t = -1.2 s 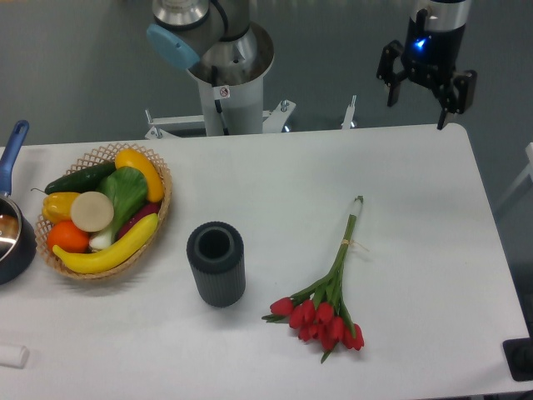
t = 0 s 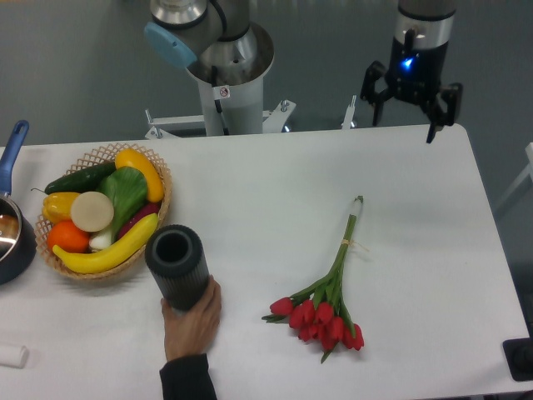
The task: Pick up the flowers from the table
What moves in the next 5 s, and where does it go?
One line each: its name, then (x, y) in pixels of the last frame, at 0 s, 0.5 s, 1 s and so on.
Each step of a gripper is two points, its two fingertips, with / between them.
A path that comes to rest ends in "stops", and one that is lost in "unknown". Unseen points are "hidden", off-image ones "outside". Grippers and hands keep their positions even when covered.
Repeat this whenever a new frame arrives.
bunch of red tulips: (327, 296) (327, 296) (327, 296) (327, 296) (327, 296) (327, 296) (327, 296) (326, 295) (325, 296) (331, 296) (347, 284)
gripper: (429, 140)/(379, 124) (393, 178)/(345, 161) (371, 214)/(326, 197) (367, 245)/(324, 228) (366, 268)/(324, 251) (357, 273)/(316, 256) (350, 277)/(314, 261) (345, 276)/(321, 266) (340, 275)/(329, 271) (341, 277)/(334, 274) (367, 267)/(358, 264)

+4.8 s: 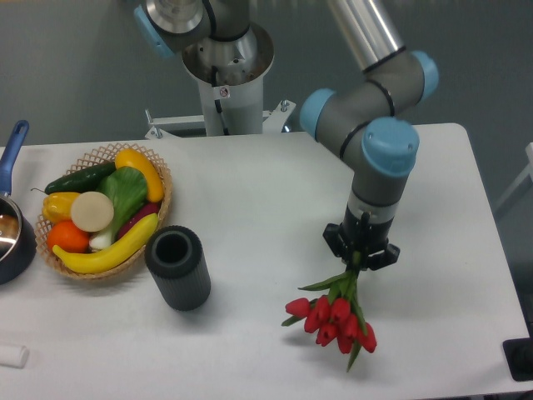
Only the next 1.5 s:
bunch of red tulips: (341, 295) (359, 263) (376, 230) (390, 205)
gripper: (356, 274)/(348, 271) (367, 256)/(357, 253) (376, 200)/(364, 198) (391, 189)/(378, 186)

